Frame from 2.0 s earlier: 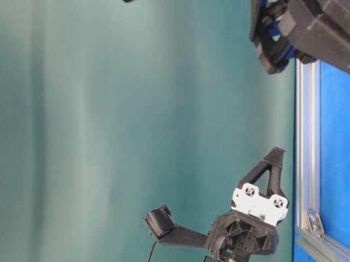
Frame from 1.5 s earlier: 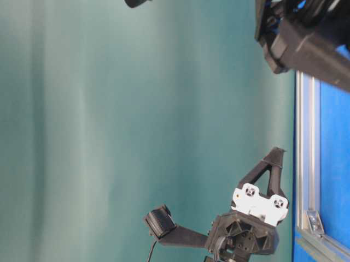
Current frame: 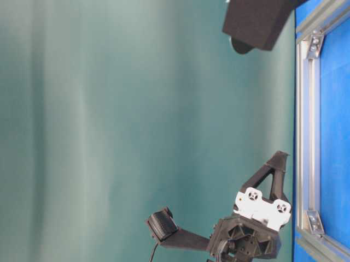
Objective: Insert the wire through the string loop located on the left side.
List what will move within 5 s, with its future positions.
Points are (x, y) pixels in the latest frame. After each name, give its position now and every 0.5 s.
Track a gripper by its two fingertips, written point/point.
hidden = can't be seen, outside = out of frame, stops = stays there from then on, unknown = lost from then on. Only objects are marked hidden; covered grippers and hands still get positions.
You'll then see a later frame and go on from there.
black wire with plug: hidden hidden hidden hidden hidden hidden hidden (348, 166) (348, 198) (348, 229) (348, 236)
left gripper: (284, 153)/(282, 152) (284, 155)/(282, 154) (286, 157)/(284, 156) (288, 159)/(285, 158) stops

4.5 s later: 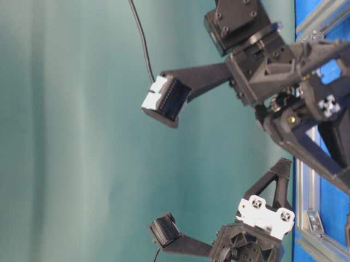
black wire with plug: (348, 229) (348, 236) (348, 241) (349, 242) (349, 243) hidden hidden hidden hidden hidden hidden
left gripper: (288, 160)/(285, 159) (288, 160)/(285, 159) (288, 160)/(286, 159) (288, 160)/(286, 159) (288, 160)/(286, 159) (288, 160)/(286, 159) (288, 161)/(286, 160) (286, 185)/(283, 184) (281, 217)/(279, 216) outside outside

